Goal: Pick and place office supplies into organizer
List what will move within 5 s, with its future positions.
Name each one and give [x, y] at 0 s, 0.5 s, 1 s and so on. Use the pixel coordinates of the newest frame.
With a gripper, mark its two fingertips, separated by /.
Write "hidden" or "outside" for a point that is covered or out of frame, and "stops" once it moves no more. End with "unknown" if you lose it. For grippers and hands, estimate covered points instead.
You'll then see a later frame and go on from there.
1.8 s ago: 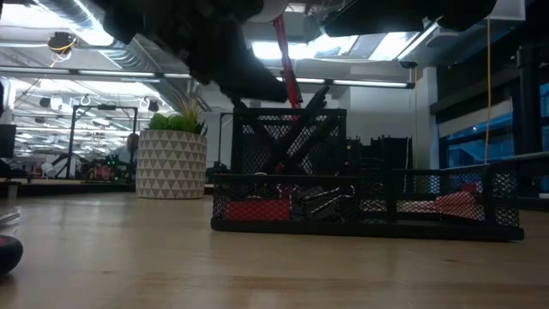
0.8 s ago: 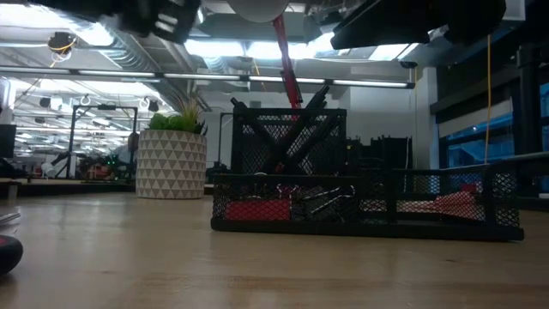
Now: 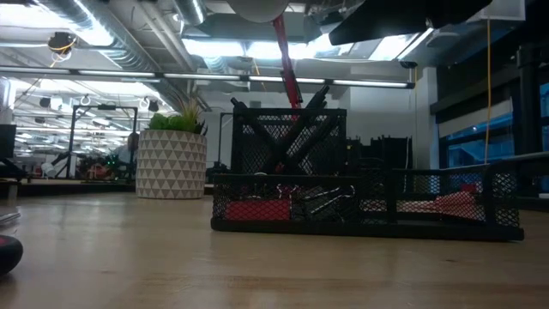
red and black scissors: [4, 242] [4, 242] [4, 242] [4, 242] [4, 242] [5, 242] [9, 239] [13, 203] [55, 100] [118, 17] hidden
robot's left gripper: outside [81, 64]/outside [91, 175]/outside [78, 190]/outside [55, 271]/outside [38, 280]/outside outside outside [89, 49]/[77, 46] outside outside
robot's right gripper: [329, 46]/[336, 44] [329, 46]/[336, 44] [331, 48]/[333, 50] [332, 51]/[334, 52] [333, 52]/[335, 53] [333, 52]/[335, 53] [333, 52]/[335, 53] [334, 53]/[335, 53] [333, 53]/[335, 53] [342, 29]/[341, 35] [395, 1]/[382, 16]

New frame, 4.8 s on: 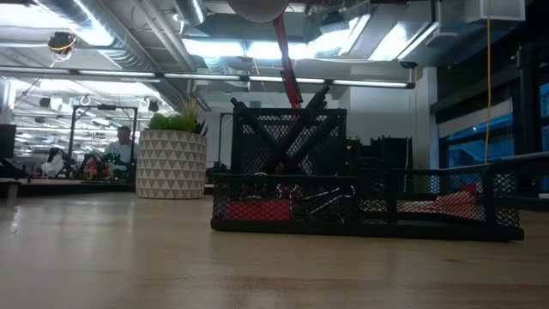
red and black scissors: hidden hidden [257, 18] [267, 39] [277, 60] [285, 78] [285, 79] [284, 81] [284, 83] [288, 93] [297, 111]
black mesh desk organizer: [352, 182] [352, 182] [351, 182] [349, 182] [347, 181] [345, 181] [345, 181] [345, 181] [345, 181] [345, 181] [339, 181]
robot's left gripper: outside outside outside [305, 15]/[306, 12] [306, 50]/[307, 48] [303, 59]/[303, 57] [302, 58]/[303, 55] [302, 63]/[303, 61] [301, 67]/[302, 64] [302, 78]/[304, 76] [307, 92]/[309, 88]
robot's right gripper: outside/[365, 4] [407, 33]/[393, 42] [402, 37]/[391, 45] [403, 39]/[391, 46] [403, 39]/[391, 46] [404, 43]/[392, 48] [405, 45]/[393, 50] [405, 45]/[393, 50] [406, 47]/[394, 51] [411, 59]/[400, 62] [411, 60]/[400, 62]

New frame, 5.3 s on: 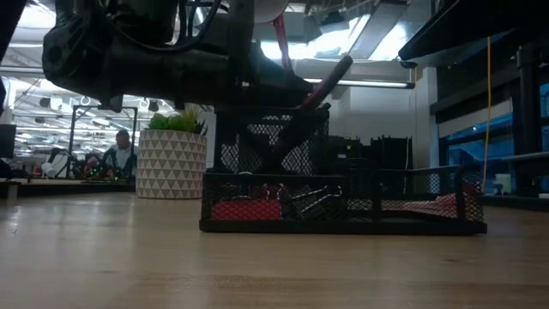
robot's left gripper: [307, 96]/[310, 89] [309, 54]/[313, 42] [307, 0]/outside [211, 47]/[195, 41] outside outside outside outside outside outside outside
robot's right gripper: [411, 60]/[400, 62] [411, 60]/[400, 62] [412, 61]/[400, 63] [404, 65]/[394, 66] [381, 80]/[379, 78] [378, 112]/[378, 104] stops

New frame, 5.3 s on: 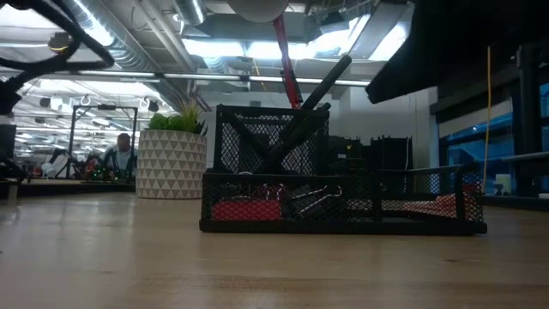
light blue pencil: hidden hidden [110, 237] [142, 239] [145, 239] [148, 239] [148, 240] [149, 240] [151, 240] [154, 239] [143, 239]
robot's left gripper: outside outside outside outside [24, 235]/[23, 235] [27, 232]/[27, 232] [26, 230]/[26, 230] [26, 229]/[26, 229] [26, 229]/[26, 229] [40, 228]/[12, 232] outside
robot's right gripper: [367, 100]/[369, 105] [332, 28]/[329, 51] [267, 77]/[275, 93] [248, 90]/[261, 112] [247, 241]/[264, 223] [244, 245]/[264, 232] [259, 278]/[277, 253] [283, 307]/[291, 287] outside/[293, 296] outside outside

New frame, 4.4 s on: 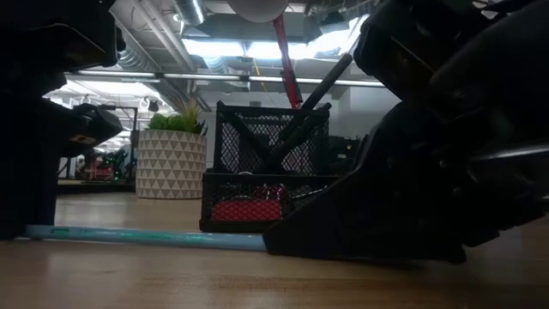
light blue pencil: [156, 239] [145, 239] [139, 239] [139, 239] [138, 238] [137, 236] [136, 234] [112, 236] [104, 198] [167, 108] [222, 68]
robot's left gripper: [36, 230]/[15, 232] outside outside outside outside outside outside outside outside [103, 87]/[101, 87] [140, 59]/[139, 60]
robot's right gripper: outside outside outside [273, 296]/[274, 294] [267, 284]/[268, 282] [259, 261]/[260, 260] [255, 252]/[256, 252] [251, 243]/[258, 236] [285, 5]/[281, 47] [400, 105]/[371, 116] [433, 190]/[412, 180]

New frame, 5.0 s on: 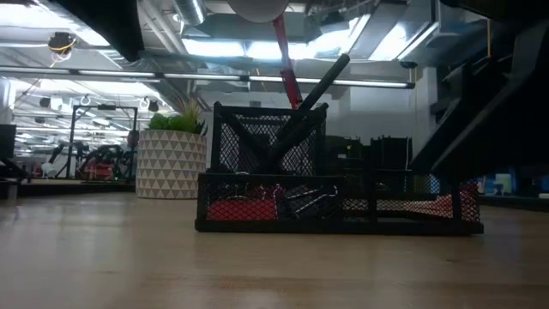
red and black scissors: [299, 117] [301, 117] [303, 117] [306, 118] [306, 118] [306, 118] [314, 118] [325, 116] stops
light blue pencil: [221, 67] [228, 82] [235, 97] [249, 91] [252, 96] [256, 99] [258, 102] [260, 105] [265, 110] [274, 116] [280, 128]
black mesh desk organizer: [327, 180] [328, 180] [330, 180] [335, 181] [335, 181] [335, 181] [345, 182] [359, 182] [365, 183] stops
robot's left gripper: [139, 58]/[138, 58] [147, 75]/[146, 75] [167, 68]/[166, 69] [186, 59]/[185, 59] [191, 56]/[191, 57] [204, 46]/[203, 47] [211, 45]/[211, 45] [221, 56]/[220, 58] [233, 48]/[232, 49] [245, 55]/[244, 56] [247, 82]/[245, 83]

